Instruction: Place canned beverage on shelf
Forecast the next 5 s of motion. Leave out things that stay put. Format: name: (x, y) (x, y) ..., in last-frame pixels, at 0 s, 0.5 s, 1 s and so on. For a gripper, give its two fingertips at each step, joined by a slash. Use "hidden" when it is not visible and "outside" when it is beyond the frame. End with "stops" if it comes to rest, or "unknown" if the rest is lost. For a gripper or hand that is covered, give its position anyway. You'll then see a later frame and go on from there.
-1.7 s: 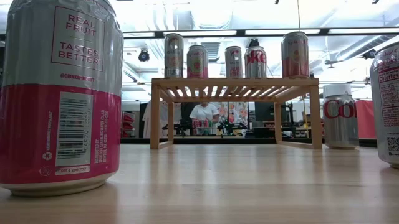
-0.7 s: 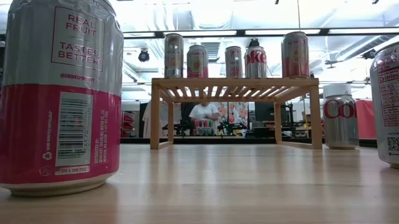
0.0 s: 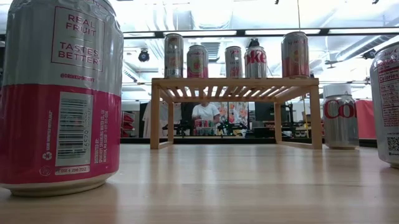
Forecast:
tall slim silver peach drink can: hidden hidden (231, 5) (233, 29) (234, 42) (237, 47) (240, 50) stops
robot's right gripper: outside outside outside (223, 7)/(226, 17) (223, 23)/(227, 32) (227, 31)/(231, 39) (227, 34)/(232, 41) (226, 31)/(233, 41) (227, 17)/(235, 29) outside/(241, 1) (249, 9)/(249, 10)

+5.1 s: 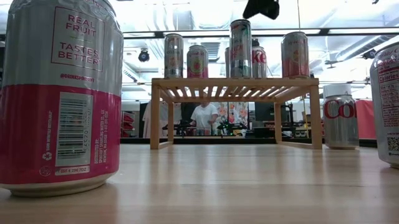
robot's right gripper: (246, 16)/(246, 16) (243, 31)/(243, 31) (243, 36)/(243, 36) (243, 40)/(243, 40) (242, 42)/(242, 42) (246, 44)/(246, 44) (246, 43)/(246, 43) (244, 42)/(244, 42) (242, 47)/(242, 47) (241, 53)/(241, 53) (239, 52)/(239, 52)

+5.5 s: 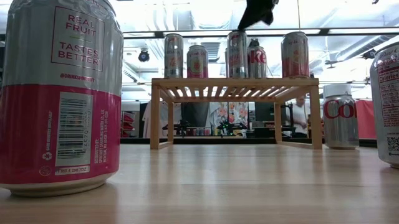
robot's left gripper: outside (212, 2)/outside (238, 15)/(239, 15) (244, 38)/(244, 38) (240, 44)/(240, 44) (240, 44)/(240, 44) (242, 55)/(242, 55) (244, 53)/(244, 53) (241, 32)/(241, 32) outside outside
robot's right gripper: (240, 29)/(240, 29) (244, 3)/(244, 3) (244, 4)/(244, 4) (244, 4)/(244, 4) (245, 5)/(245, 5) (245, 6)/(245, 6) (245, 6)/(245, 6) (245, 7)/(245, 7) (245, 7)/(245, 7) (234, 21)/(234, 22) (235, 36)/(235, 36)

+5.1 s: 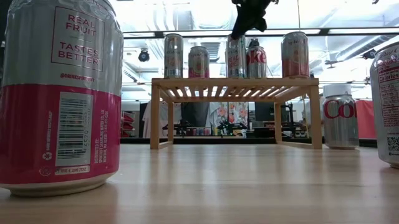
robot's right gripper: (234, 37)/(234, 37) (233, 38)/(233, 38) (239, 42)/(239, 42) (234, 50)/(234, 50) (236, 49)/(236, 49) (238, 43)/(238, 43) (227, 20)/(227, 20) (225, 33)/(225, 33) (225, 38)/(225, 38) (228, 35)/(228, 35) (233, 23)/(233, 23)

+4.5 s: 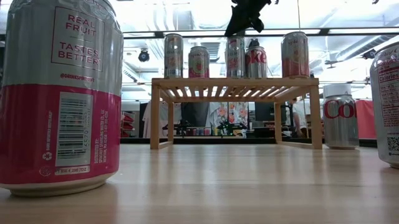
robot's left gripper: outside outside outside outside outside (222, 14)/(222, 14) (225, 21)/(225, 21) (226, 29)/(226, 29) (226, 31)/(226, 31) (227, 33)/(227, 33) (229, 33)/(229, 33)
robot's right gripper: (228, 35)/(228, 35) (233, 23)/(233, 23) (238, 10)/(238, 10) (240, 7)/(240, 7) (242, 5)/(242, 5) (243, 7)/(243, 7) stops

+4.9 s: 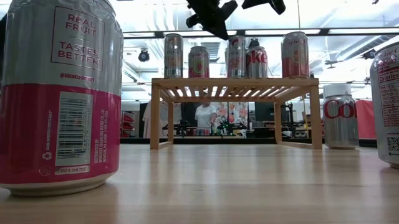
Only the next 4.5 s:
robot's left gripper: (228, 33)/(228, 33) (227, 34)/(227, 34) (226, 34)/(226, 34) (226, 33)/(226, 33) (228, 31)/(228, 31) (224, 18)/(224, 18) outside outside outside outside
robot's right gripper: (244, 8)/(244, 8) (244, 8)/(244, 8) (244, 8)/(244, 8) (244, 8)/(244, 8) (244, 8)/(244, 8) (242, 12)/(242, 12) (233, 30)/(233, 30) (241, 38)/(241, 38) (240, 37)/(240, 37) (238, 34)/(238, 34)

